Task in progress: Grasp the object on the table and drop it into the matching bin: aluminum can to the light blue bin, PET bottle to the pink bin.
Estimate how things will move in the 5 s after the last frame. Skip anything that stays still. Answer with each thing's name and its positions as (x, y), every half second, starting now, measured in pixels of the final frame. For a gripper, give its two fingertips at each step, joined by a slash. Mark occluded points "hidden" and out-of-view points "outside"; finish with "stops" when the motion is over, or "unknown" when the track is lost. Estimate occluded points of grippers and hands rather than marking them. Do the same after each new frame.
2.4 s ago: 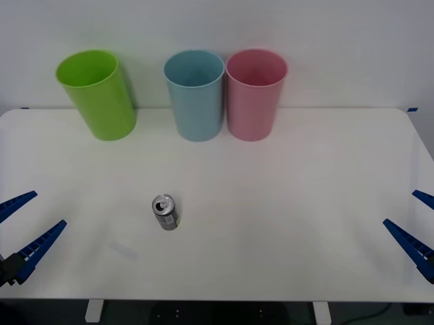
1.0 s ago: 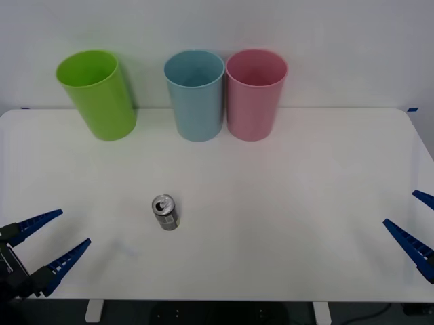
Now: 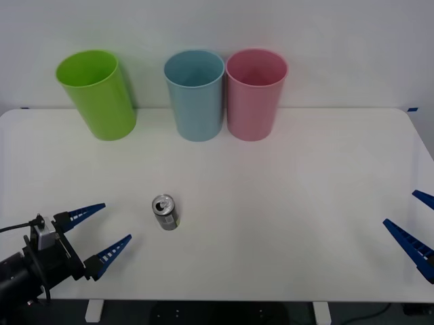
aluminum can: (165, 212) (165, 212) (165, 212) (165, 212) (165, 212) (165, 212) (165, 213) (165, 212) (155, 203) (141, 181) (130, 152)
robot's left gripper: (127, 234)/(103, 206) (145, 233)/(122, 205) (162, 227)/(138, 200) (172, 224)/(149, 196) (181, 221)/(158, 194) (186, 221)/(163, 193) (179, 214)/(169, 201) (176, 207)/(175, 205) (166, 197)/(164, 195) (152, 175)/(150, 174) (140, 144)/(138, 143)

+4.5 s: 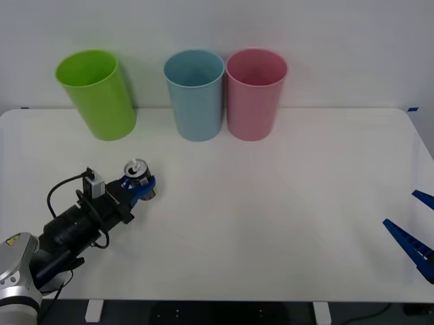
aluminum can: (140, 179) (130, 149) (130, 112) (139, 67) (156, 43) (174, 36) (183, 31) (191, 40) (195, 62) hidden hidden
robot's left gripper: (151, 173)/(149, 172) (139, 141)/(137, 140) (139, 104)/(137, 104) (148, 57)/(146, 56) (166, 35)/(164, 34) (182, 29)/(180, 29) (195, 23)/(193, 23) (196, 23)/(194, 22) (210, 23)/(183, 18) (214, 25)/(179, 20) (197, 33)/(164, 29)

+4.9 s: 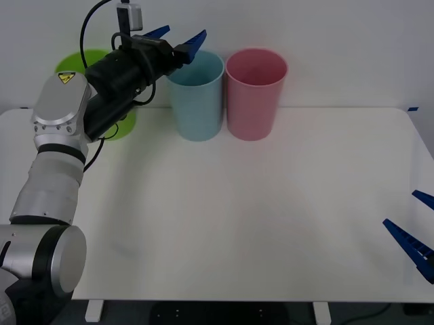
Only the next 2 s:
robot's left gripper: (200, 31)/(167, 27) (169, 52)/(138, 45) (125, 86)/(95, 75) (87, 136)/(59, 117) (59, 173)/(31, 149)

